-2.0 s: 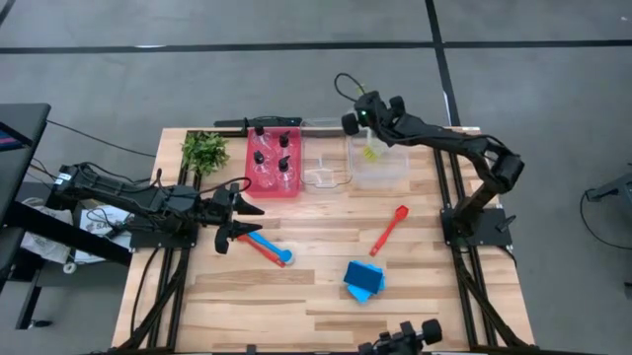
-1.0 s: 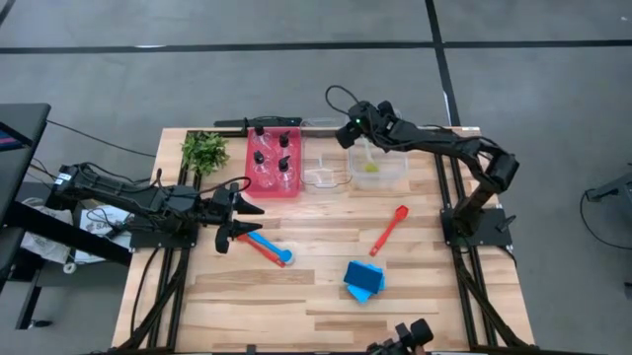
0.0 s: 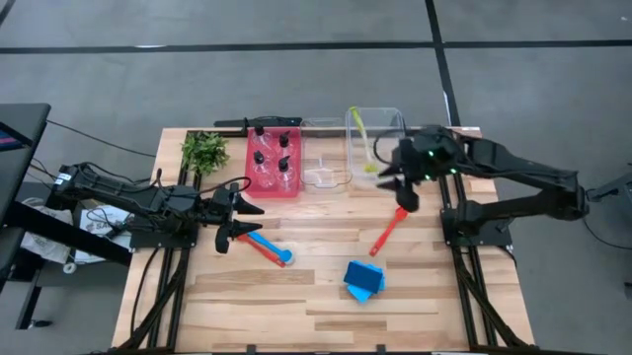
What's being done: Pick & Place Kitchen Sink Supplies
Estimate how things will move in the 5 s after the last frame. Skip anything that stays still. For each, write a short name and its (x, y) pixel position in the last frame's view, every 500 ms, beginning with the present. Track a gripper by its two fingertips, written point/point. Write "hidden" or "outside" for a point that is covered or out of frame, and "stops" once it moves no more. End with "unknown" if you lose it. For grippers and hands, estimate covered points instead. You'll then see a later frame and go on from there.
robot's left gripper: (265, 213)/(263, 226) (265, 213)/(263, 226) (265, 213)/(263, 226) (262, 201)/(261, 216) stops
robot's right gripper: (381, 183)/(382, 174) (380, 196)/(382, 191) (388, 219)/(394, 217) (388, 234)/(395, 233) (381, 241)/(389, 242) (383, 233)/(390, 234) (388, 227)/(392, 228) (381, 232)/(384, 233) (380, 235)/(385, 236) (381, 232)/(389, 234) (379, 230)/(389, 232)

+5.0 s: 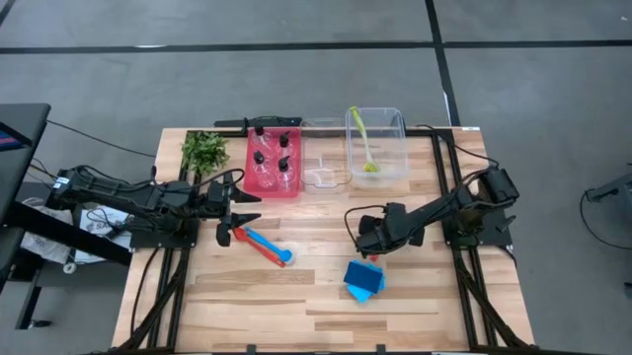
red dish brush: (386, 233) (388, 234) (385, 237) (383, 241) (371, 247) (337, 253) (325, 239) (342, 183) (365, 135) (371, 136) (372, 151)
robot's left gripper: (262, 200)/(261, 215) (262, 200)/(261, 215) (262, 200)/(261, 215) (262, 200)/(261, 215) (262, 200)/(261, 215) (262, 203)/(261, 217) (260, 223)/(254, 235) (265, 208)/(264, 220) (270, 209)/(271, 221) stops
robot's right gripper: (379, 230)/(389, 232) (377, 237)/(385, 239) (378, 234)/(382, 235) (378, 240)/(382, 240) (365, 252)/(368, 250) (334, 251)/(335, 247) (325, 240)/(325, 236) (342, 171)/(345, 168) (364, 133)/(367, 131) (368, 131)/(371, 129) (367, 137)/(375, 133)

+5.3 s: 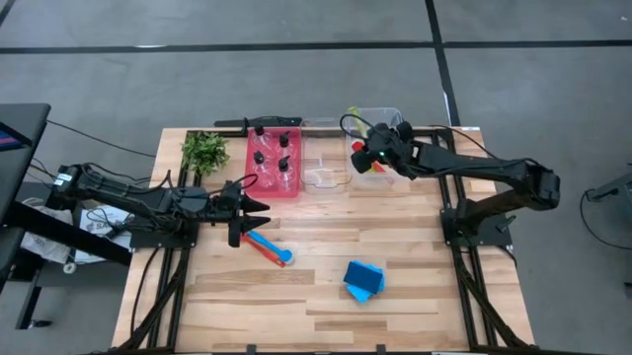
robot's left gripper: (270, 208)/(271, 219) (270, 217)/(269, 229) (268, 227)/(265, 239) (258, 230)/(256, 243) (272, 237)/(269, 250) (273, 239)/(270, 252) (273, 241)/(270, 253) (272, 247)/(271, 251) (274, 247)/(274, 248) (276, 243)/(274, 251) (277, 242)/(275, 252)
robot's right gripper: (364, 137)/(374, 131) (356, 204)/(355, 193) (354, 220)/(353, 211) (359, 236)/(357, 227) (360, 238)/(358, 229) (360, 238)/(358, 229) (360, 238)/(358, 229) (360, 238)/(358, 229) (360, 238)/(358, 229) (362, 242)/(359, 234) (362, 244)/(360, 236)

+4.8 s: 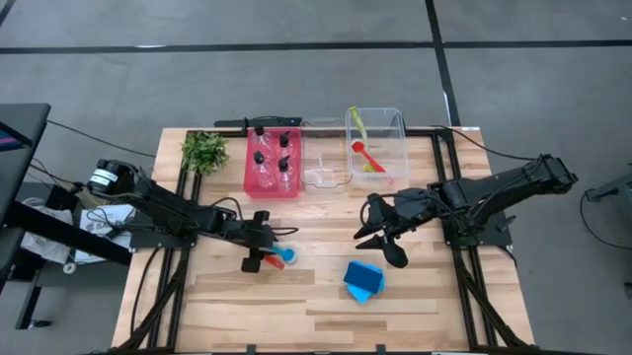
blue dish brush: (272, 247) (271, 246) (273, 242) (273, 203) (273, 204) (273, 203) (273, 206) (274, 212) stops
red dish brush: (257, 248) (256, 249) (247, 266) stops
robot's left gripper: (278, 242)/(275, 253) (276, 244)/(275, 250) (279, 243)/(278, 246) (279, 204)/(279, 208) (278, 203)/(278, 208) (278, 204)/(277, 209) (278, 206)/(277, 211) (284, 213)/(283, 217) stops
robot's right gripper: (362, 244)/(360, 236) (362, 244)/(360, 236) (362, 243)/(359, 235) (358, 239)/(355, 231) (351, 239)/(348, 231) (320, 213)/(320, 205) (300, 207)/(299, 193) (278, 206)/(276, 188) (279, 209)/(278, 191) (307, 209)/(305, 191) (305, 229)/(303, 212)

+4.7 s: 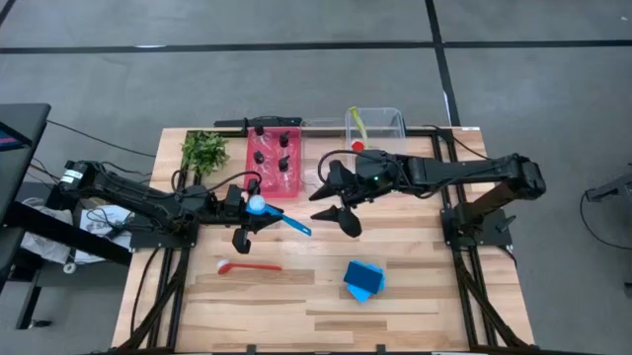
blue dish brush: (275, 214) (275, 212) (274, 209) (274, 209) (274, 209) (274, 209) (275, 208) (279, 203) (284, 198) (318, 165) (366, 142)
robot's left gripper: (284, 212)/(283, 217) (284, 213)/(283, 217) (282, 211)/(282, 215) (282, 210)/(281, 214) (282, 210)/(281, 214) (282, 209)/(281, 215) (283, 209)/(281, 219) (284, 214)/(281, 226) (271, 200)/(269, 213) stops
robot's right gripper: (318, 219)/(314, 202) (301, 228)/(298, 211) (295, 227)/(293, 210) (292, 224)/(289, 207) (291, 218)/(290, 213) (291, 218)/(290, 213) (291, 220)/(290, 214) (291, 217)/(290, 212) (304, 209)/(302, 203) (340, 170)/(341, 165) (385, 148)/(389, 144)

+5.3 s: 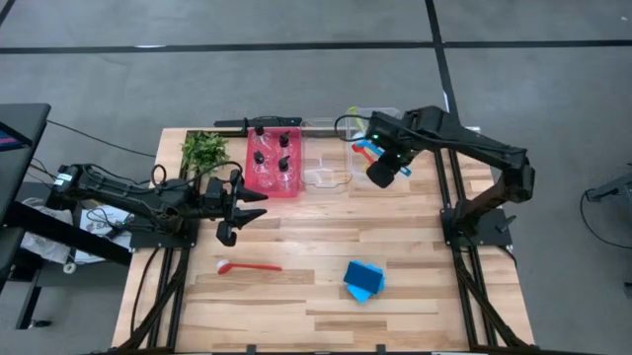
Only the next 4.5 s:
red dish brush: (247, 266) (247, 266) (247, 266) (247, 266) (247, 266) (247, 266) (247, 266) (247, 267) (248, 267) (260, 244)
robot's left gripper: (268, 198)/(267, 211) (269, 198)/(267, 211) (269, 198)/(267, 211) (269, 198)/(267, 211) (271, 214)/(270, 226) (252, 242)/(251, 253) (245, 263)/(243, 274) (245, 262)/(244, 272) (243, 270)/(243, 271) (258, 251)/(258, 252)
robot's right gripper: (389, 162)/(393, 158) (387, 154)/(391, 152) (386, 151)/(392, 148) (387, 149)/(398, 141) (382, 124)/(394, 116) (380, 142)/(389, 130) (365, 160)/(373, 146) (361, 161)/(368, 147) (352, 171)/(359, 156) (337, 187)/(342, 172)

